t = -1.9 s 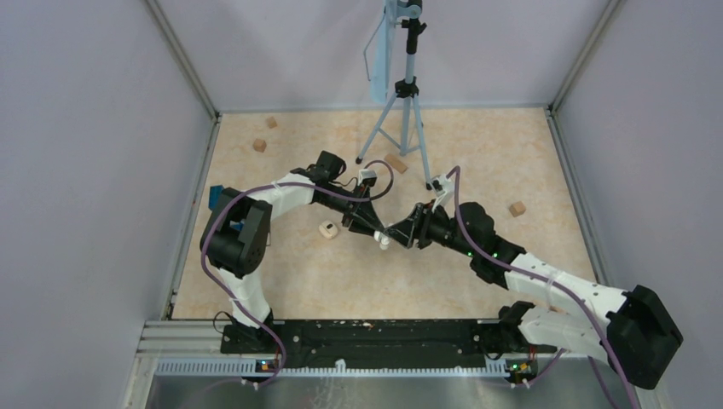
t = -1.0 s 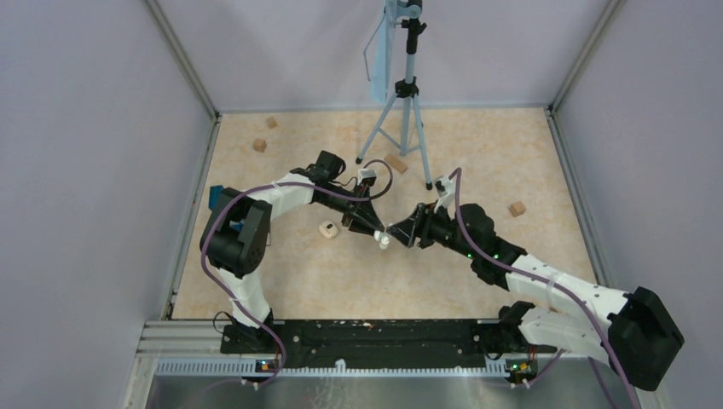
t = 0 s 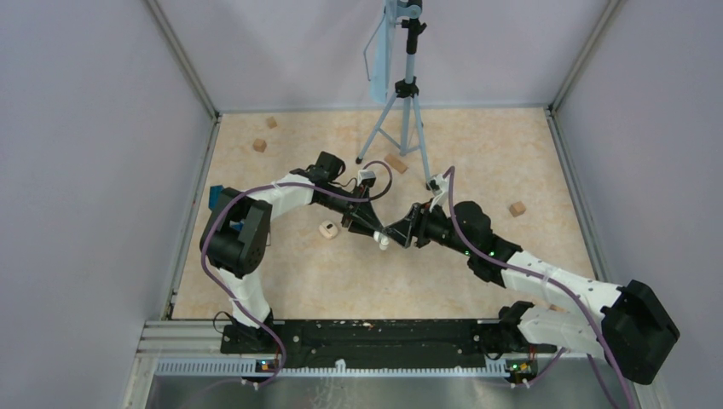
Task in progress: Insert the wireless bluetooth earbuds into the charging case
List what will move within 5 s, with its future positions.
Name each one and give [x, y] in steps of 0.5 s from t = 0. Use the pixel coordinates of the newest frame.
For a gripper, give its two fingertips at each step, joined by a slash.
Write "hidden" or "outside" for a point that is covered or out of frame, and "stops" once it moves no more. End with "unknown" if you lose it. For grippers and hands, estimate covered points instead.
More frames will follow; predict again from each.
robot's right gripper: [383, 228]/[395, 224] [383, 230]/[393, 225] [383, 231]/[394, 227] [383, 228]/[396, 224] [380, 227]/[392, 222] [380, 228]/[392, 223] [380, 229]/[391, 224] [381, 230]/[391, 226] [380, 231]/[390, 227] [380, 234]/[383, 233] [383, 230]/[387, 229]

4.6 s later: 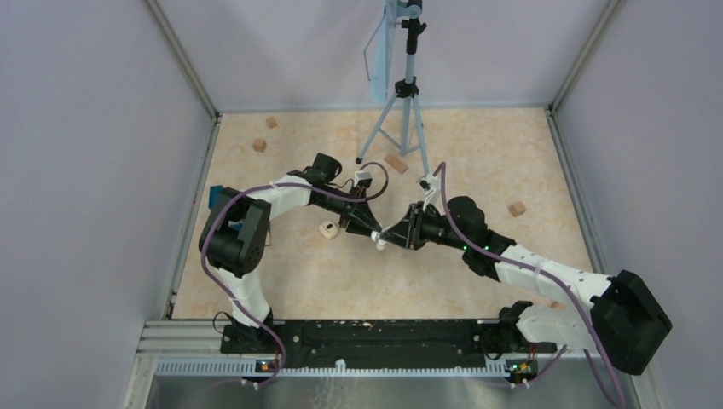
robot's right gripper: [380, 235]/[383, 234] [388, 224]/[392, 222] [390, 229]/[394, 229] [388, 231]/[390, 231] [382, 233]/[384, 233] [387, 225]/[389, 225] [392, 229]/[394, 229] [389, 226]/[391, 226] [387, 228]/[388, 228] [385, 228]/[386, 228] [422, 205]/[430, 206]

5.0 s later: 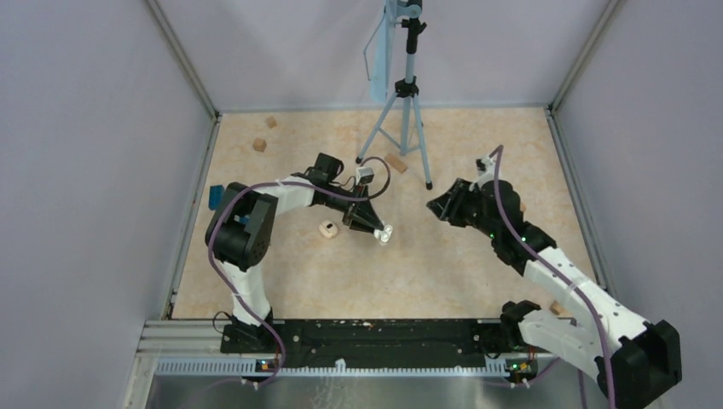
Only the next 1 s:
white earbud charging case: [383, 235] [397, 230] [397, 230]
robot's left gripper: [382, 232]/[384, 228] [397, 226]/[399, 223] [388, 227]/[399, 220]
robot's right gripper: [428, 203]/[437, 205] [456, 202]/[466, 206] [456, 206]/[478, 215]

